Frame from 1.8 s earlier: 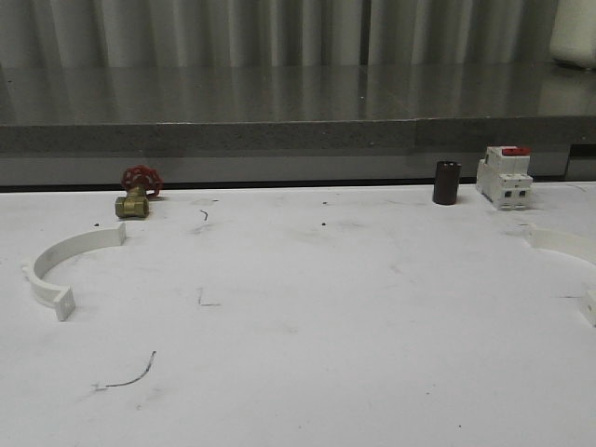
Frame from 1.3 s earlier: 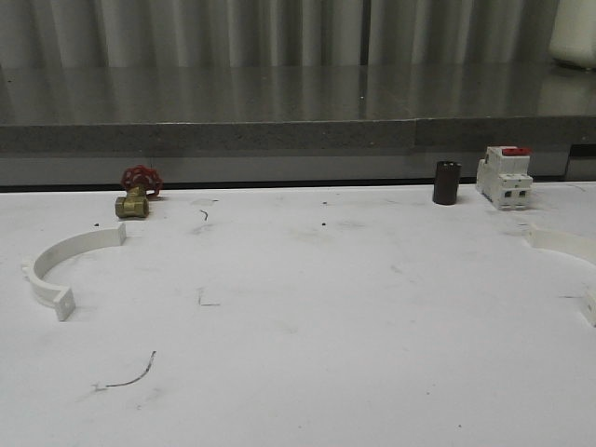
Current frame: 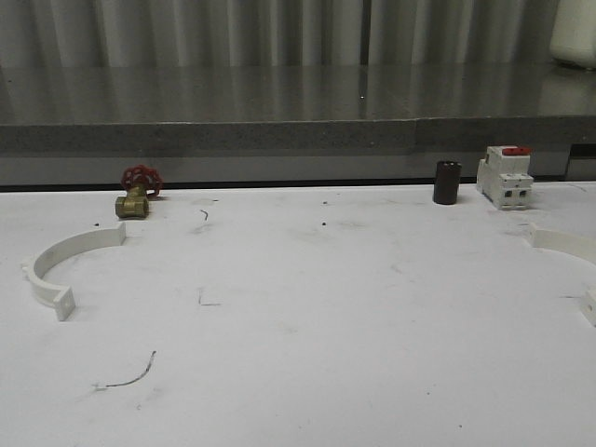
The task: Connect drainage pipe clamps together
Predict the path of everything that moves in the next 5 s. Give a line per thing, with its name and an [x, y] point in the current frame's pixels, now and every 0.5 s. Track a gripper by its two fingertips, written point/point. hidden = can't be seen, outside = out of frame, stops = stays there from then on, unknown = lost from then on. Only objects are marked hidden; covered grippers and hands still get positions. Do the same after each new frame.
white half-ring pipe clamp: [67, 268] [67, 268] [67, 268] [67, 268] [68, 268] [71, 268] [75, 266] [159, 235] [268, 207] [346, 245] [348, 262]
robot's left gripper: outside outside outside outside outside/[42, 252] [24, 265]/[66, 266] [41, 264]/[55, 264] [80, 248]/[92, 248] [229, 200]/[242, 202] [312, 237]/[325, 238] [306, 260]/[320, 260]

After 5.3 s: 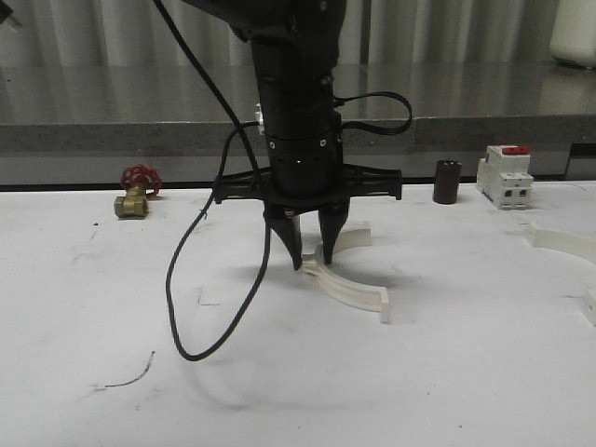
white half-ring pipe clamp: [587, 268] [587, 268] [587, 268] [587, 268] [587, 268] [587, 268] [587, 268] [587, 268] [587, 268] [587, 270] [567, 267]
robot's left gripper: [301, 259]/[326, 260] [302, 246]/[331, 247] [225, 36]/[254, 36] outside outside stops

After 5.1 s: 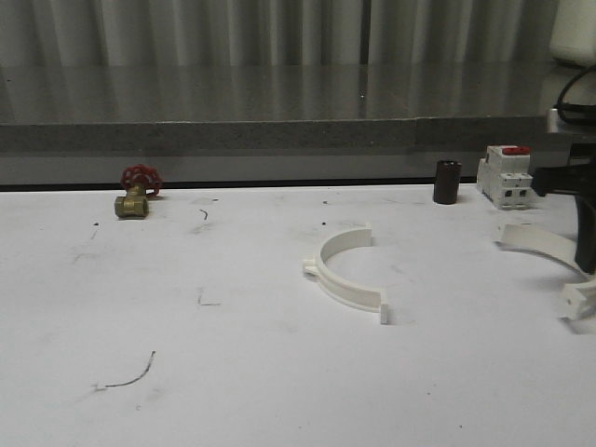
white half-ring pipe clamp: [562, 265] [468, 247] [440, 254] [430, 264] [419, 267] [413, 267] [412, 268] stops
robot's right gripper: [587, 271]/outside [481, 250]/[505, 253] [462, 249]/[487, 252] [451, 273]/[475, 276] [437, 268]/[461, 271] [434, 269]/[457, 272] [426, 269]/[461, 275] [415, 207]/[450, 216] outside outside outside

